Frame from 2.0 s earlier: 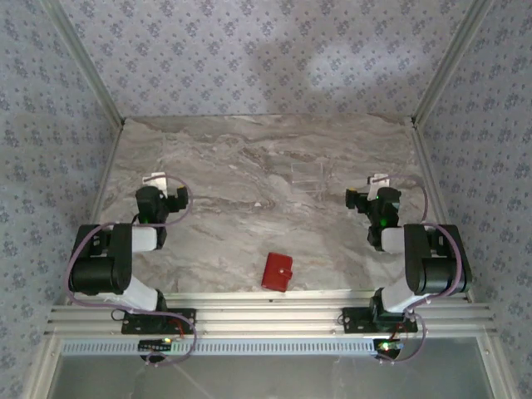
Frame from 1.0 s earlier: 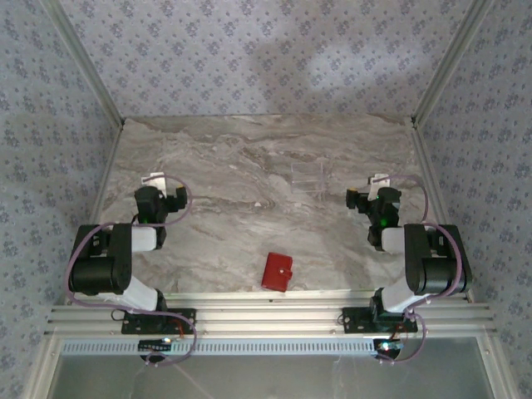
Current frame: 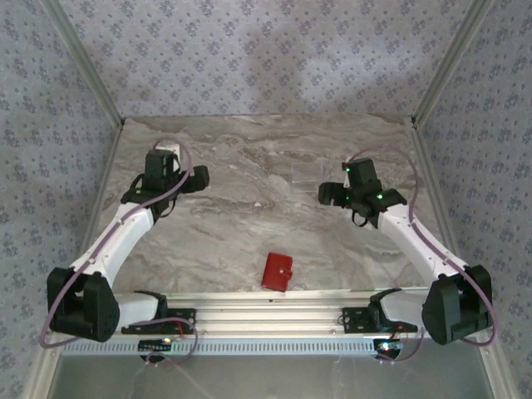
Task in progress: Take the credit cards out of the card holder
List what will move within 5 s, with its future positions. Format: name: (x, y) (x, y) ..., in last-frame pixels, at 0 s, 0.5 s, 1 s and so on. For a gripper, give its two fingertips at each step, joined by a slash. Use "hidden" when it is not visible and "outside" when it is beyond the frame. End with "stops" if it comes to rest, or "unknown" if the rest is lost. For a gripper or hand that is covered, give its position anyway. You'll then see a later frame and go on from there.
red card holder: (278, 272) (278, 272) (278, 272) (277, 267) (275, 253) (273, 240) (272, 227) (271, 215) (268, 217) (264, 230) (262, 233)
robot's left gripper: (173, 177)/(202, 172) (173, 180)/(203, 177) (162, 190)/(193, 189) (161, 191)/(192, 189) (164, 192)/(194, 189) (183, 195)/(210, 188) (207, 194)/(231, 190) (243, 207)/(256, 206) (228, 211)/(243, 208) (216, 217)/(232, 213) (222, 216)/(235, 210)
robot's right gripper: (325, 192)/(351, 195) (286, 240)/(315, 243) (271, 257)/(301, 260) (266, 266)/(293, 269) (269, 257)/(291, 260) (267, 230)/(286, 234) (266, 220)/(284, 224) (264, 197)/(282, 202) (260, 210)/(278, 214) (256, 223)/(279, 226) (267, 220)/(280, 211)

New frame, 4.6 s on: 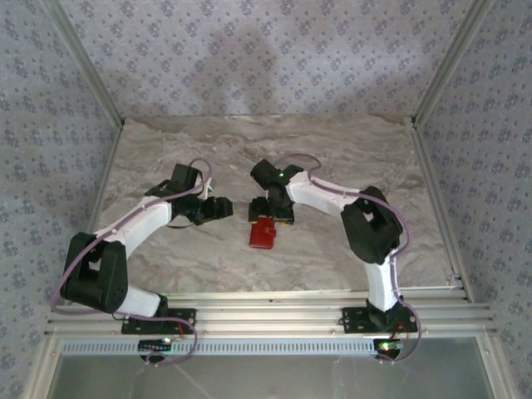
red card holder: (263, 233) (262, 233) (262, 233) (261, 233) (257, 232) (253, 233) stops
robot's left gripper: (217, 217)/(232, 213) (221, 216)/(234, 210) (220, 217)/(233, 211) (220, 217)/(233, 210) (236, 215)/(242, 212) (251, 223)/(251, 223) (251, 227)/(251, 227) (238, 212)/(239, 211) (227, 211)/(229, 210) (226, 214)/(229, 212) (228, 220)/(233, 217)
robot's right gripper: (256, 221)/(280, 223) (269, 224)/(278, 212) (273, 237)/(275, 225) (269, 235)/(269, 226) (265, 232)/(265, 229) (261, 232)/(261, 231) (260, 235)/(262, 227) (259, 226)/(270, 218) (254, 221)/(272, 222) (262, 230)/(274, 231) (270, 231)/(273, 231)

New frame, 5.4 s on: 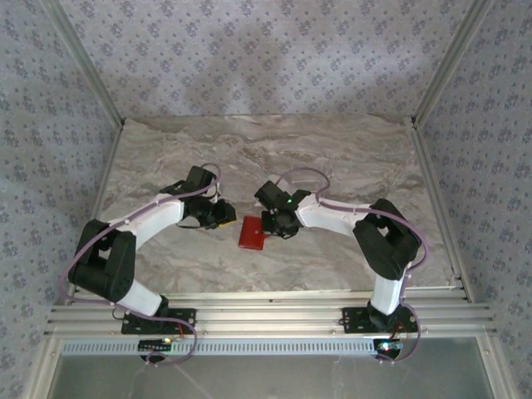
red card holder: (253, 233) (257, 234) (254, 233) (250, 232) (249, 232) (244, 233) (248, 234) (258, 234) (267, 236) stops
black credit card: hidden hidden hidden hidden hidden (239, 232) (244, 232) (250, 233) (260, 234) stops
robot's left gripper: (230, 222)/(235, 220) (221, 220)/(227, 218) (231, 224)/(239, 222) (234, 221)/(244, 218) (230, 220)/(242, 215) (229, 225)/(242, 220) (228, 229)/(240, 223) (231, 224)/(242, 220) (244, 229)/(254, 226) (248, 223)/(257, 220) (252, 224)/(258, 222)
robot's right gripper: (271, 230)/(272, 231) (274, 231)/(275, 231) (268, 228)/(268, 228) (261, 226)/(262, 226) (262, 226)/(262, 226) (254, 220)/(254, 220) (257, 218)/(257, 218) (289, 228)/(290, 228) (303, 234)/(306, 235) (299, 223)/(313, 224) (269, 223)/(280, 224)

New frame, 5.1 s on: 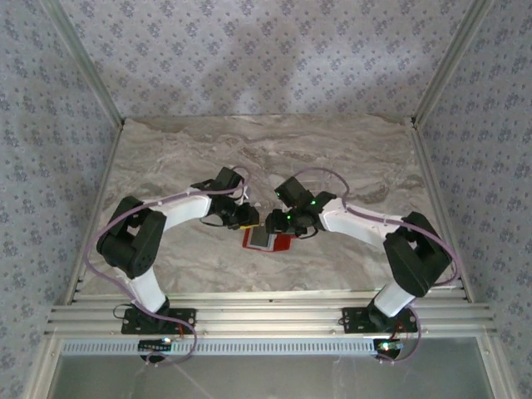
clear plastic card stand: (308, 177) (308, 177) (308, 177) (308, 177) (308, 177) (308, 177) (308, 177) (308, 176) (291, 179) (274, 181) (273, 181)
robot's left gripper: (251, 226)/(258, 224) (251, 233)/(257, 232) (248, 227)/(254, 226) (244, 225)/(250, 223) (242, 225)/(249, 223) (240, 225)/(247, 223) (240, 225)/(247, 223) (238, 225)/(245, 223) (227, 224)/(234, 221) (221, 228)/(228, 226) (222, 230)/(229, 227)
robot's right gripper: (270, 229)/(281, 230) (279, 236)/(289, 237) (296, 200)/(307, 202) (320, 167)/(328, 167) (317, 161)/(323, 161) (319, 163)/(324, 163) (319, 164)/(324, 164) (320, 166)/(322, 166) (303, 170)/(303, 170) (288, 171)/(289, 171) (285, 172)/(293, 172)

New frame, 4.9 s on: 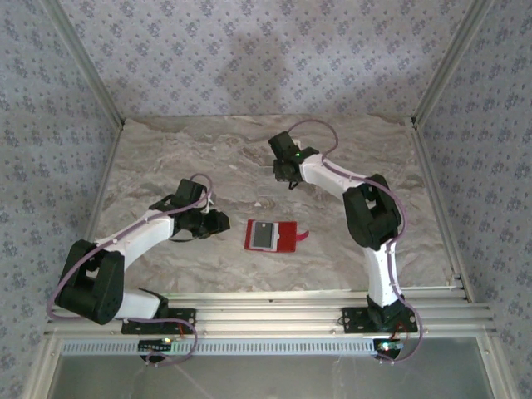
robot's left gripper: (221, 230)/(228, 227) (237, 230)/(245, 228) (250, 240)/(258, 239) (253, 227)/(258, 226) (253, 229)/(258, 228) (254, 229)/(260, 227) (254, 229)/(260, 228) (252, 232)/(257, 232) stops
robot's right gripper: (285, 172)/(291, 172) (286, 173)/(295, 174) (277, 218)/(288, 218) (279, 229)/(288, 230) (282, 247)/(291, 247) (286, 239)/(294, 240) (288, 234)/(296, 235) (282, 231)/(290, 233) (275, 232)/(283, 234) stops

